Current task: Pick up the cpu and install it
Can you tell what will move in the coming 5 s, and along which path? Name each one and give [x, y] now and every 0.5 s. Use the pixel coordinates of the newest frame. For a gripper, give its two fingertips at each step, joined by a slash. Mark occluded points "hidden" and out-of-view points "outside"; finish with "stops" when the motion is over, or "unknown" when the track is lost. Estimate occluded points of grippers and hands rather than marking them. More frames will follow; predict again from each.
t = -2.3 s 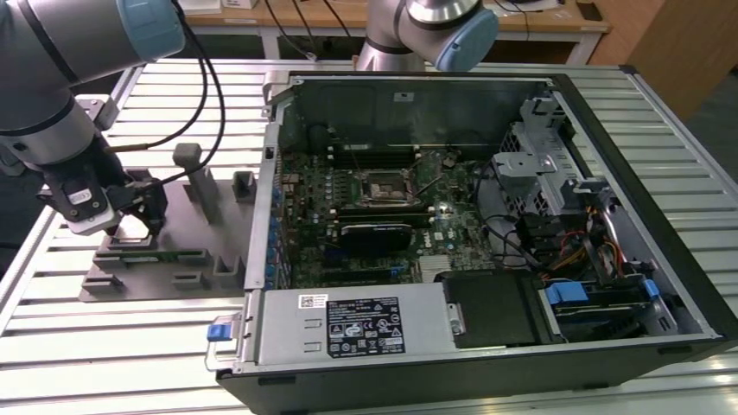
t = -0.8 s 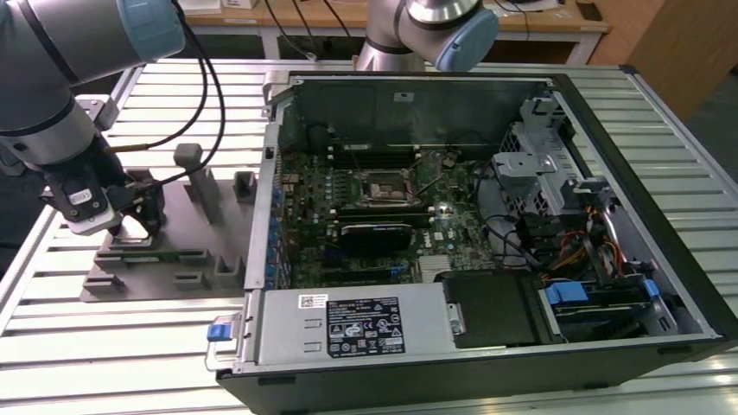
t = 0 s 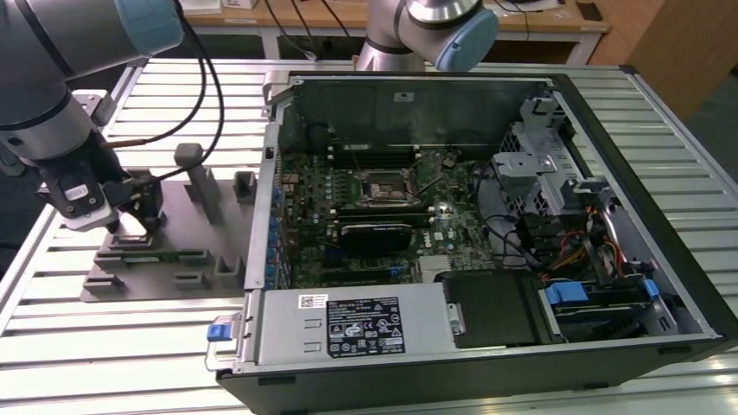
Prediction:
silver square CPU: [133, 225] [130, 223] [128, 221] [126, 218] [124, 215] [121, 211] [117, 207] [114, 203] [111, 200] [107, 195] [101, 190]
gripper: [157, 233]/[125, 234] [155, 231]/[123, 231] [153, 229]/[121, 229] [153, 228]/[121, 228] [151, 225]/[118, 225] [148, 222]/[115, 222] [146, 218]/[112, 218] [143, 214]/[109, 214] [140, 210]/[106, 210] [137, 206]/[102, 206] [134, 202]/[99, 202]

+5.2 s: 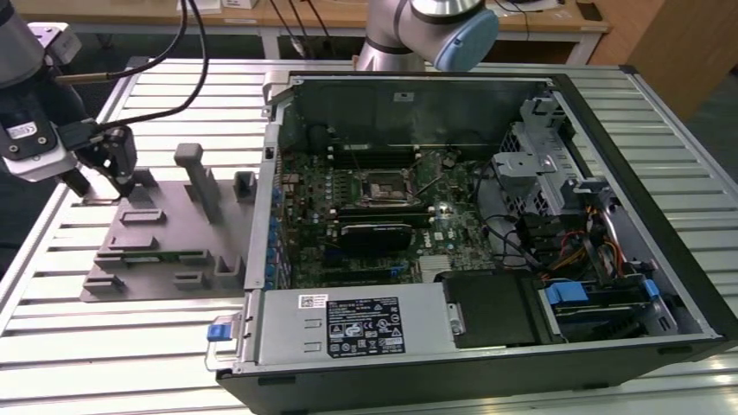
silver square CPU: [99, 188] [95, 183] [92, 178] [88, 172] [83, 166] [78, 159] [72, 153] [66, 146] [60, 139] [54, 132] [48, 125]
gripper: [133, 200]/[97, 200] [130, 195]/[93, 195] [126, 190]/[89, 190] [123, 185]/[85, 185] [117, 178]/[79, 178] [113, 172]/[74, 172] [109, 166]/[69, 166] [105, 160]/[64, 160] [100, 154]/[59, 154] [96, 147]/[54, 147] [91, 141]/[48, 140]

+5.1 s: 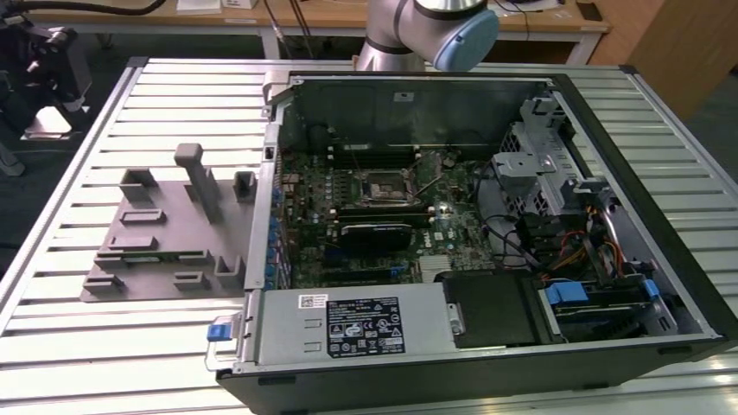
silver square CPU: [47, 123] [45, 120] [46, 118] [50, 118] [59, 118] [67, 118] [76, 117] [84, 117] [92, 117] [99, 117] [108, 116]
gripper: [90, 139]/[47, 139] [86, 133]/[42, 133] [86, 133]/[42, 133] [90, 133]/[46, 133] [97, 133]/[53, 133] [104, 133]/[61, 132] [112, 132]/[69, 132] [121, 132]/[77, 132] [129, 132]/[85, 132] [137, 132]/[94, 132] [145, 132]/[102, 132]

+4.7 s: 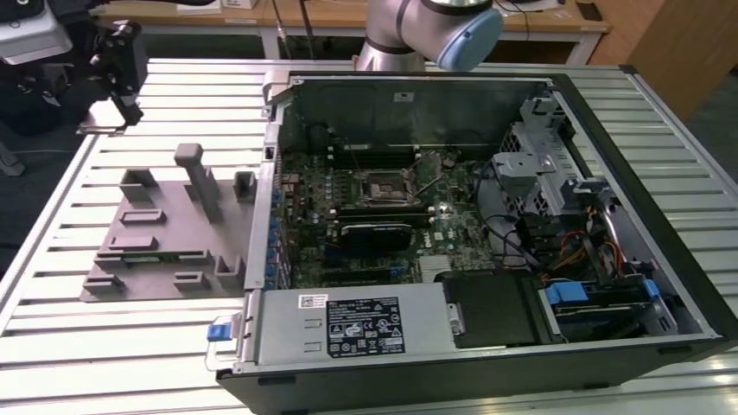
silver square CPU: [103, 116] [111, 116] [120, 115] [129, 115] [137, 115] [147, 115] [157, 115] [167, 115] [177, 115] [186, 115] [195, 115]
gripper: [140, 132]/[97, 132] [148, 132]/[105, 132] [156, 132]/[113, 132] [164, 132]/[121, 132] [172, 132]/[130, 132] [181, 132]/[138, 132] [189, 132]/[147, 131] [198, 132]/[156, 131] [207, 131]/[165, 131] [215, 131]/[174, 131] [224, 131]/[182, 131]

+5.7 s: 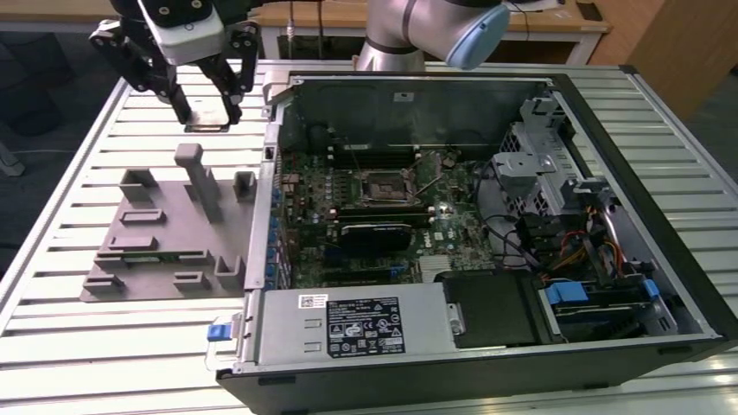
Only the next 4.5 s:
silver square CPU: [208, 115] [217, 115] [225, 116] [234, 116] [245, 117] [257, 118] [272, 119] [287, 121] [303, 122] [318, 123]
gripper: [236, 131]/[194, 131] [246, 131]/[204, 131] [254, 131]/[212, 131] [262, 132]/[221, 132] [272, 133]/[231, 132] [283, 133]/[242, 133] [295, 135]/[255, 135] [308, 137]/[269, 137] [323, 138]/[284, 138] [337, 139]/[299, 139]

